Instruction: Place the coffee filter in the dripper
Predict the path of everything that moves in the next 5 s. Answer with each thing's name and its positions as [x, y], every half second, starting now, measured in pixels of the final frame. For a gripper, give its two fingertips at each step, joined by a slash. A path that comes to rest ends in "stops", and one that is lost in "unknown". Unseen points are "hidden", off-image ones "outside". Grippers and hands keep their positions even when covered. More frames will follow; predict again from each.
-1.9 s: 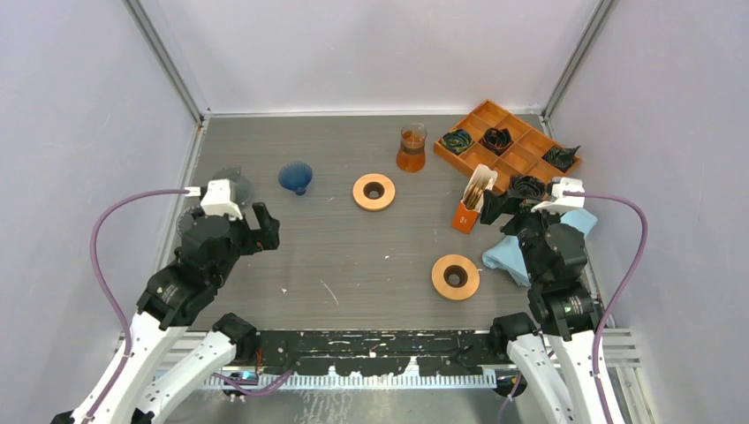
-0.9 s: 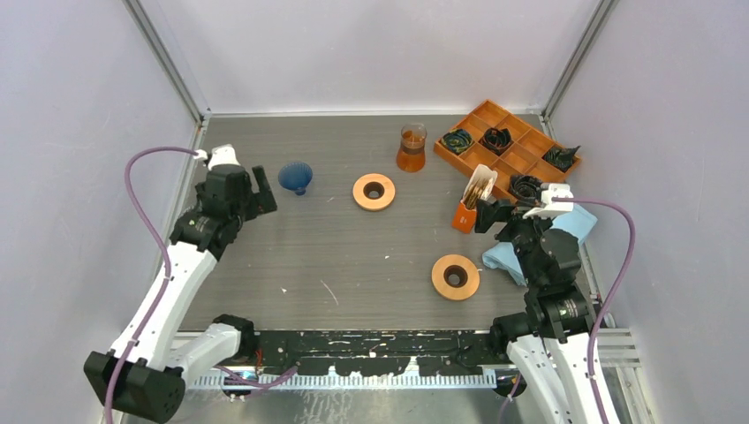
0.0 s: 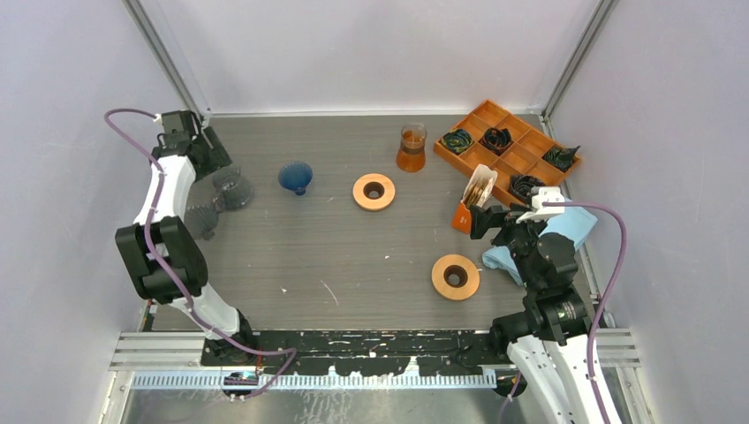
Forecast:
glass server with handle: [233, 189] [234, 189] [239, 185] [242, 182] [248, 171] [297, 200] [344, 239] [368, 252] [371, 253] stops
robot's left gripper: [202, 177]/[226, 163] [213, 181]/[224, 175] [223, 182]/[224, 181] [220, 181]/[221, 180] [224, 165]/[225, 165] [275, 188]/[277, 188] [331, 225]/[332, 226] [358, 237]/[359, 238] [367, 240]/[368, 241] [362, 236]/[373, 246] [343, 222]/[369, 238]
robot's right gripper: [473, 204]/[510, 203] [472, 204]/[509, 203] [472, 204]/[510, 203] [473, 204]/[510, 203] [472, 205]/[510, 202] [471, 205]/[508, 203] [470, 205]/[507, 203] [469, 205]/[506, 203] [461, 208]/[497, 204] [449, 210]/[482, 204] [435, 199]/[466, 194]

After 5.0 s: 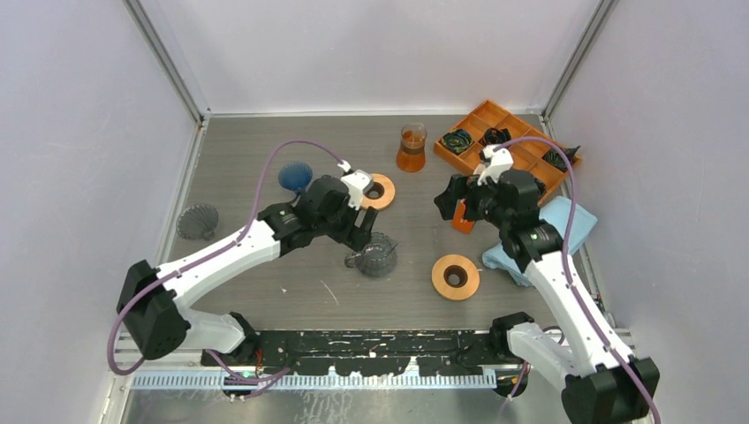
wooden dripper ring: [373, 191] [373, 191] [373, 191] [373, 191] [373, 191] [373, 191] [378, 186] [381, 201] [381, 230] [377, 240] [376, 242]
robot's left gripper: [345, 222]/[370, 238] [302, 230]/[336, 237] [282, 238]/[317, 243] [273, 230]/[308, 240] [272, 229]/[307, 240] [271, 229]/[307, 240] [269, 229]/[304, 239] [266, 228]/[301, 236] stops
robot's right gripper: [436, 199]/[468, 195] [399, 202]/[429, 198] [385, 187]/[413, 186] [380, 186]/[403, 186] [379, 191]/[400, 192] [380, 191]/[395, 192] [386, 185]/[401, 185] [388, 197]/[404, 194] [390, 227]/[406, 222] [384, 238]/[399, 232] [383, 238]/[398, 232]

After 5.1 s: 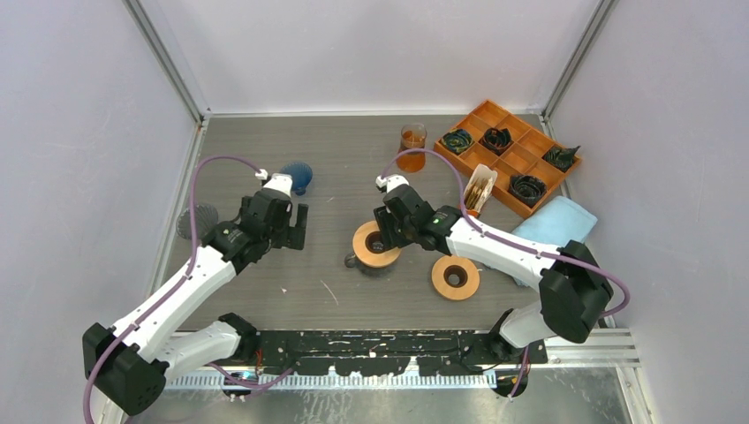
ribbed glass dripper cone: [198, 221] [198, 221] [198, 221] [198, 221] hidden [198, 221] [199, 221] [204, 221] [227, 218] [256, 213] [292, 210]
robot's left gripper: [261, 229]/[298, 233] [261, 229]/[298, 234] [257, 230]/[294, 231] [240, 242]/[272, 225] [212, 255]/[231, 223] [197, 254]/[204, 222] [198, 247]/[199, 233] [197, 239]/[197, 238] [201, 235]/[201, 234] [233, 229]/[233, 229] [273, 219]/[273, 219]
robot's right gripper: [383, 239]/[398, 233] [381, 239]/[397, 232] [378, 234]/[405, 222] [392, 222]/[425, 208] [401, 227]/[433, 212] [402, 227]/[435, 211] [402, 228]/[435, 211] [403, 228]/[435, 211] [402, 229]/[434, 212] [398, 225]/[431, 209] [395, 227]/[428, 214]

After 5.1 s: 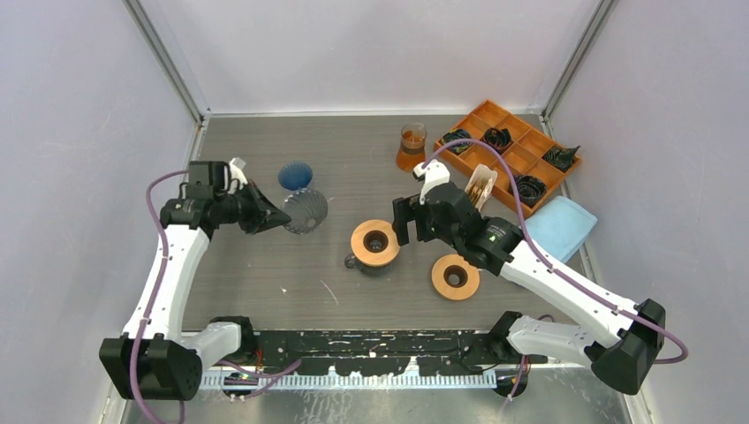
ribbed glass dripper cone: [304, 211] [339, 219] [367, 227] [373, 230] [374, 230] stops
robot's left gripper: [288, 220]/[289, 219] [323, 222]/[324, 221] [350, 228]/[350, 228] [357, 229]/[357, 229] [357, 230]/[358, 229] [358, 232]/[358, 231] [358, 232]/[359, 232] [358, 233]/[359, 233] [358, 234]/[359, 234] [358, 233]/[363, 233] [344, 228]/[366, 227]
robot's right gripper: [394, 225]/[428, 213] [394, 222]/[428, 214] [391, 222]/[423, 217] [387, 226]/[416, 222] [385, 226]/[403, 223] [389, 229]/[392, 228] [388, 230]/[392, 229] [388, 232]/[392, 231] [388, 233]/[392, 232] [389, 233]/[399, 232] [391, 217]/[410, 214]

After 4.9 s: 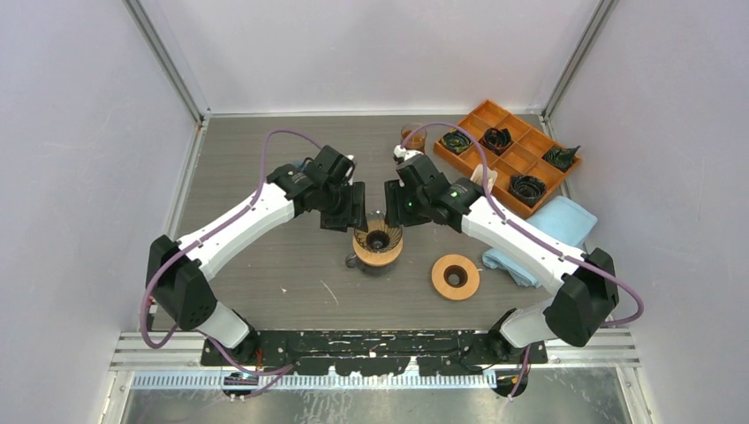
robot's left gripper: [347, 230]/[367, 229] [316, 214]/[346, 211] [285, 209]/[320, 211] [272, 224]/[308, 229] [271, 220]/[308, 224] [271, 220]/[307, 224] [270, 220]/[306, 224] [270, 219]/[306, 224] [270, 220]/[307, 224] [280, 221]/[315, 225] [280, 221]/[315, 224]
robot's right gripper: [388, 220]/[406, 217] [428, 192]/[449, 193] [476, 174]/[493, 178] [487, 172]/[495, 175] [483, 174]/[489, 176] [481, 173]/[486, 175] [479, 174]/[484, 176] [481, 178]/[482, 179] [485, 169]/[485, 169] [484, 164]/[484, 164] [486, 178]/[486, 178]

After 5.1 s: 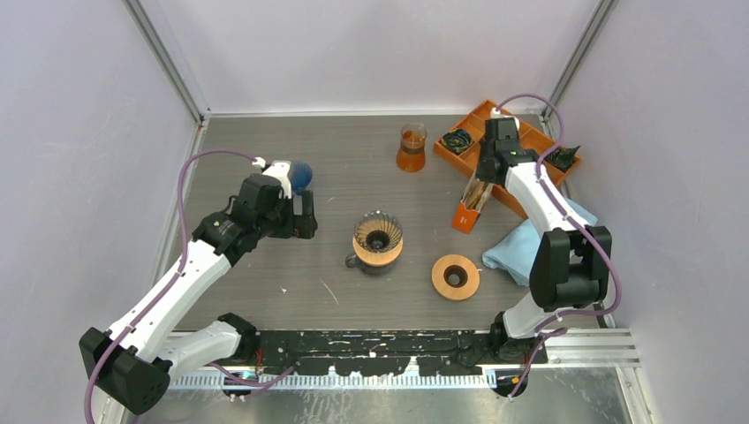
robot's left gripper: [281, 222]/[316, 224] [280, 223]/[315, 225] [282, 223]/[316, 226] [281, 224]/[316, 226] [282, 226]/[317, 228] [284, 227]/[318, 229] [284, 227]/[318, 229] [285, 228]/[319, 229] [287, 228]/[321, 229] [291, 227]/[324, 227] [296, 225]/[329, 226]
robot's right gripper: [485, 177]/[485, 177] [486, 167]/[486, 167] [485, 172]/[485, 172] [483, 171]/[483, 172] [485, 174]/[485, 174] [486, 170]/[487, 170] [483, 164]/[483, 164] [476, 170]/[476, 169] [468, 166]/[468, 166] [483, 168]/[483, 168] [483, 163]/[483, 163]

